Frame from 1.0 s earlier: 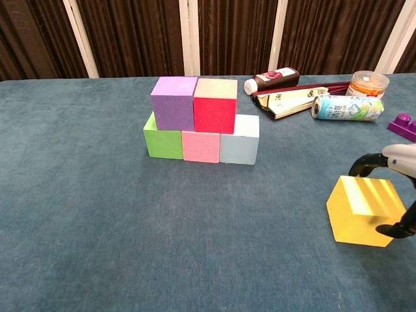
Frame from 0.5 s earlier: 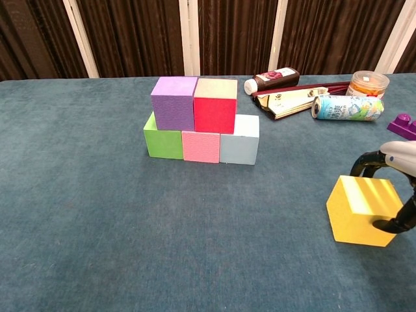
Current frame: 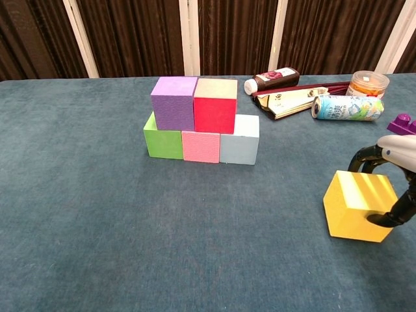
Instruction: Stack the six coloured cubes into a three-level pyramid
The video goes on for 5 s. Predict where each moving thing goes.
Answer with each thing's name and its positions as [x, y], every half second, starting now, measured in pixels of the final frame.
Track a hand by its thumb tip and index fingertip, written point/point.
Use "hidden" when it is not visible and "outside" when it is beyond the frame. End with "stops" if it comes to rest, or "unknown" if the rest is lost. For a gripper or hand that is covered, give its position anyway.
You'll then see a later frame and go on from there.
yellow cube: [362, 205] [389, 133] [380, 50] [300, 18] [249, 17] [224, 27] [201, 39] [190, 48] [187, 57] [186, 61] [189, 63]
black and white robot hand: [369, 218]/[349, 177] [401, 143]/[379, 105] [392, 53]/[374, 26] [306, 11]/[299, 3] [251, 8]/[251, 2] [224, 21]/[228, 7] [201, 35]/[207, 19] [190, 45]/[198, 28] [186, 54]/[195, 37] [185, 59]/[194, 41] [187, 61]/[197, 43]

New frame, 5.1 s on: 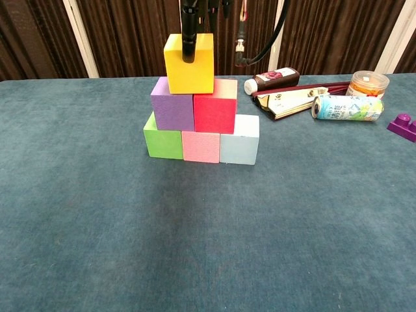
black and white robot hand: [188, 61]/[198, 44] [190, 62]/[200, 44] [190, 62]/[200, 45] [190, 63]/[201, 42] [189, 64]/[200, 36] [185, 59]/[196, 27] [197, 29]/[207, 1] [263, 12]/[273, 0] [323, 26]/[337, 0] [373, 47]/[391, 1] outside

